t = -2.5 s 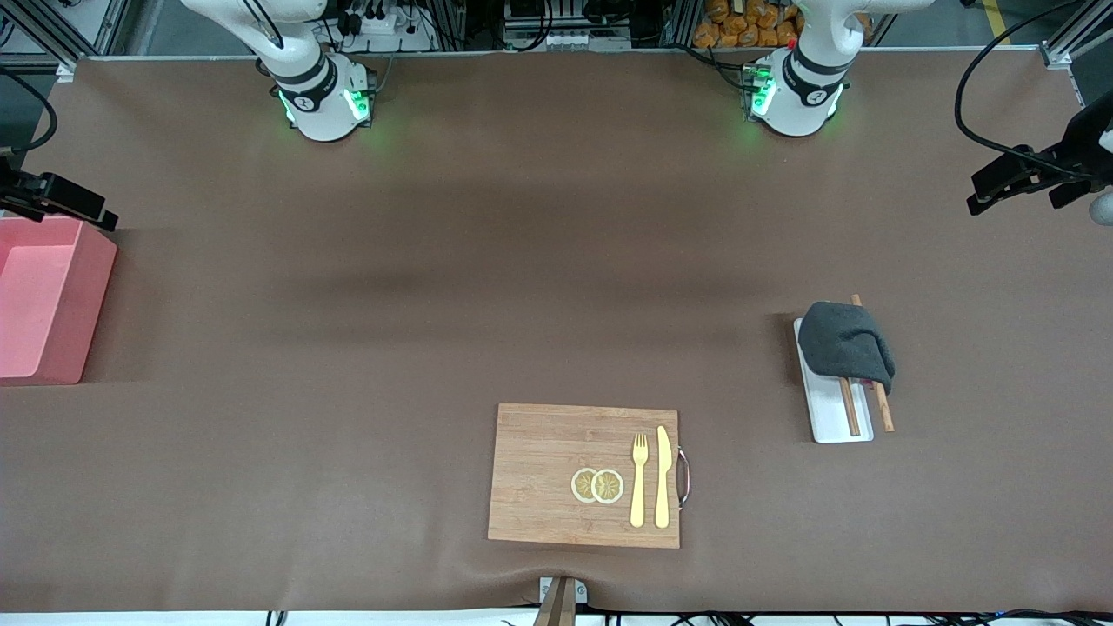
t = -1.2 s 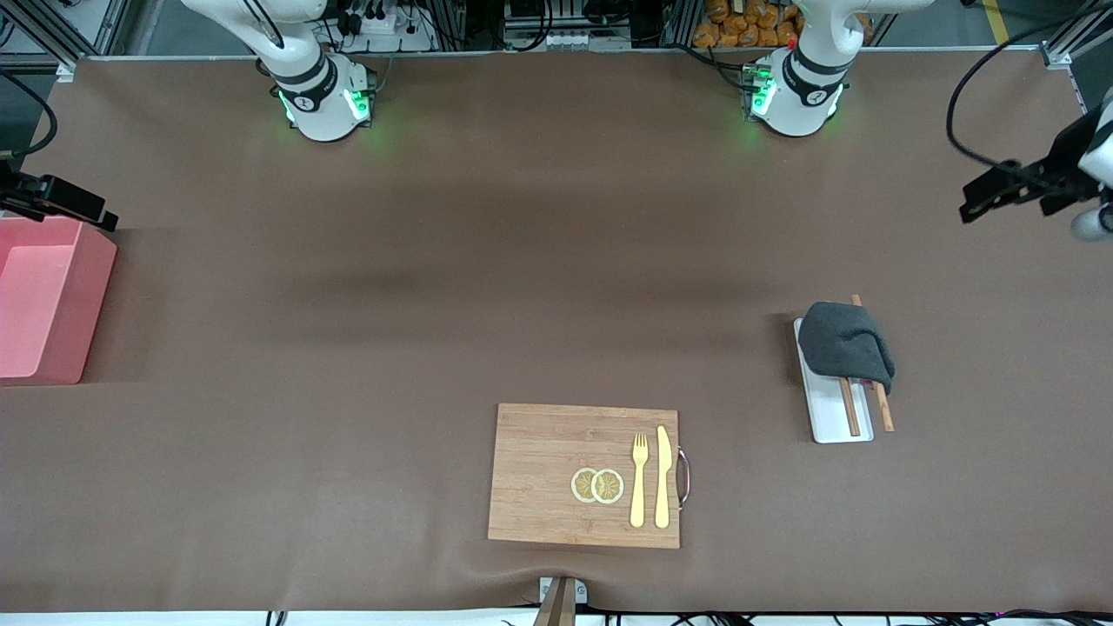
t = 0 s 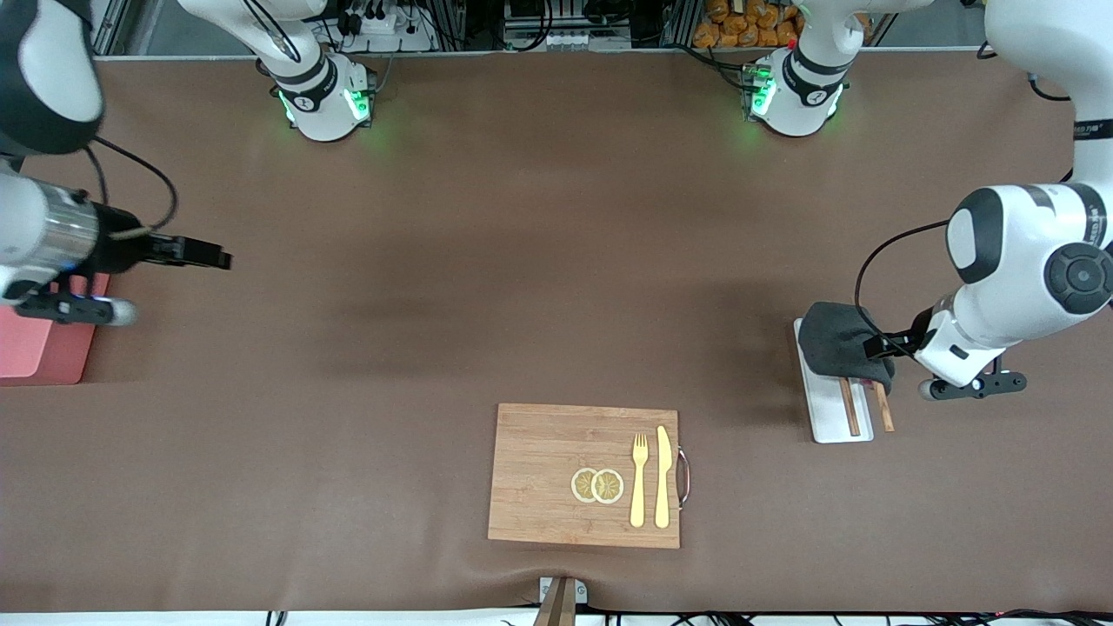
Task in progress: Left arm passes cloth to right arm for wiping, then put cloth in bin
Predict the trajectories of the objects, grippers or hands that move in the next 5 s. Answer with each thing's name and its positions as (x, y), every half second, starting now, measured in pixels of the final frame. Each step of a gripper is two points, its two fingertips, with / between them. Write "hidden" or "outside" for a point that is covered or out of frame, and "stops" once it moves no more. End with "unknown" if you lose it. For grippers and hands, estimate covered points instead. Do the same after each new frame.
dark grey cloth: (847, 344) (846, 344) (845, 344) (778, 329) (674, 305) (571, 281) (515, 273) (476, 270) (460, 275) (444, 281) (418, 286)
robot's left gripper: (872, 355)/(917, 350) (868, 363)/(892, 360) (875, 366)/(880, 365) (877, 367)/(879, 367) (775, 324)/(777, 324) (588, 277)/(591, 277) (477, 260)/(479, 259) (467, 263)/(469, 262) (467, 264)/(469, 263) (467, 264)/(469, 264) (510, 291)/(546, 280)
robot's right gripper: (176, 258)/(231, 263) (257, 259)/(311, 273) (310, 241)/(362, 265) (350, 241)/(396, 271) (392, 239)/(432, 275) (417, 263)/(447, 306) (443, 274)/(471, 318) (440, 265)/(476, 302) (446, 263)/(468, 282) (449, 277)/(450, 277) (394, 288)/(395, 288)

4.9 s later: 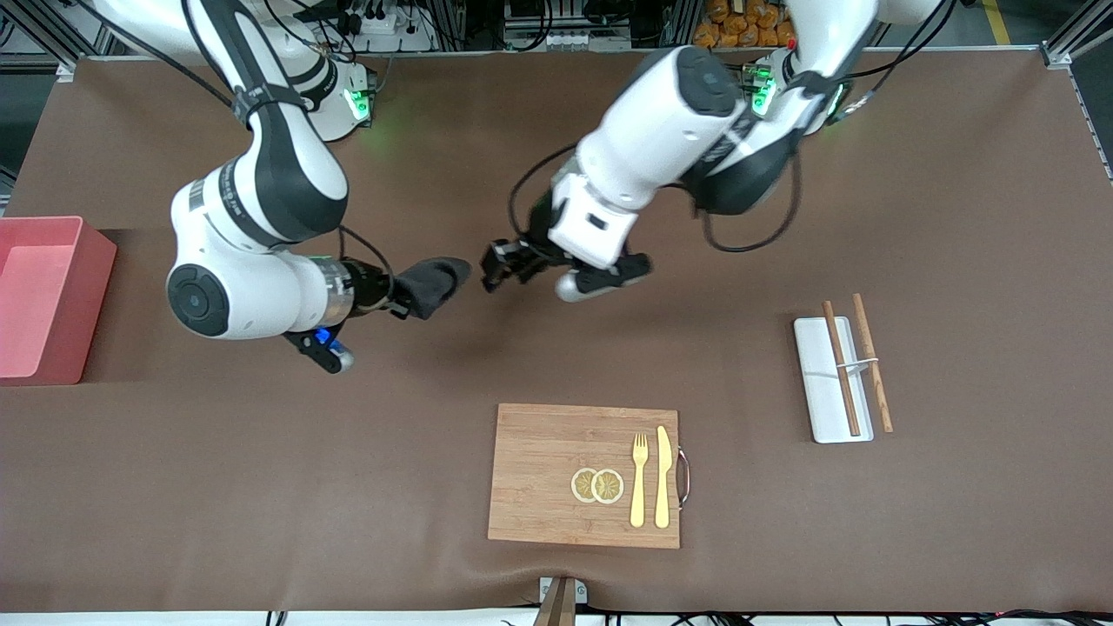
dark grey cloth: (431, 285) (356, 290) (282, 295) (211, 299) (189, 298) (168, 297) (202, 296) (236, 295) (254, 290) (130, 259) hidden
robot's left gripper: (489, 285)/(517, 278) (654, 304)/(708, 283) (801, 308)/(861, 296) (867, 291)/(931, 283) (896, 277)/(965, 266) (930, 260)/(1004, 246) (933, 254)/(1007, 241) (935, 252)/(1008, 238) stops
robot's right gripper: (410, 284)/(411, 285) (324, 310)/(325, 310) (274, 320)/(275, 320) (180, 304)/(181, 304) (107, 285)/(109, 285) (156, 310)/(157, 309) (280, 338)/(281, 338) (343, 321)/(345, 321) (233, 300)/(235, 300) (71, 266)/(72, 266) outside

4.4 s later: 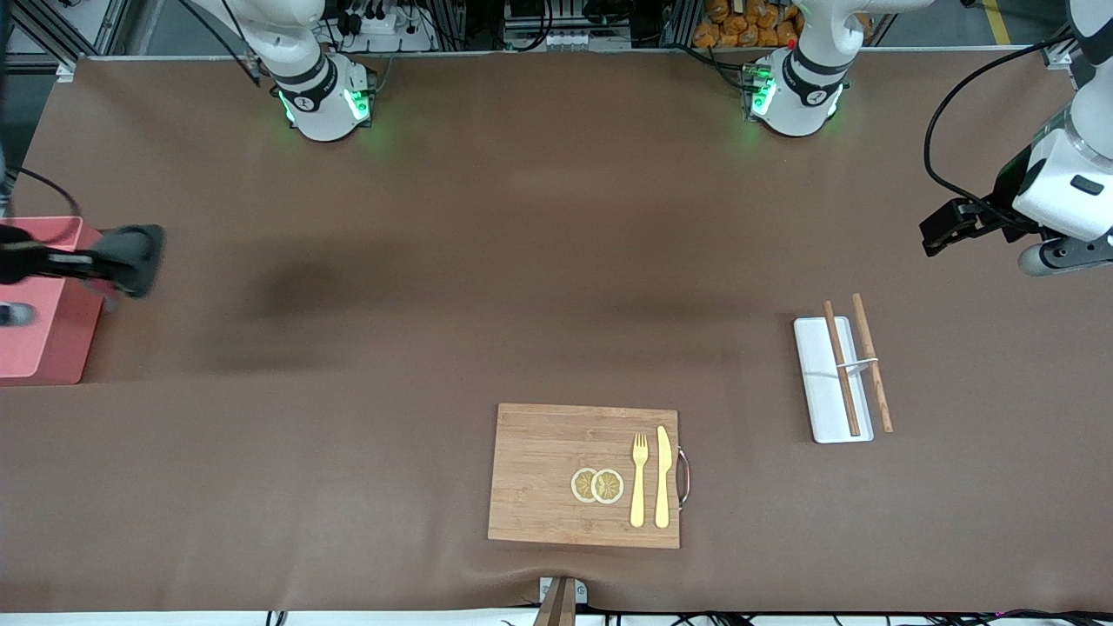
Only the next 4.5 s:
dark grey cloth: (130, 259) hidden hidden (9, 290) (26, 306) stops
robot's left gripper: (931, 250)/(1003, 236) (927, 249)/(1000, 235) (927, 246)/(1000, 233) (929, 246)/(1002, 233) (933, 246)/(1006, 232) (934, 245)/(1007, 231) (936, 245)/(1009, 231) (943, 245)/(1016, 231) (948, 243)/(1023, 232) (949, 232)/(1020, 224)
robot's right gripper: (108, 273)/(109, 273) outside outside outside outside outside/(46, 284) (46, 221)/(113, 215) (46, 191)/(112, 196) (32, 188)/(100, 192) (25, 188)/(95, 191)

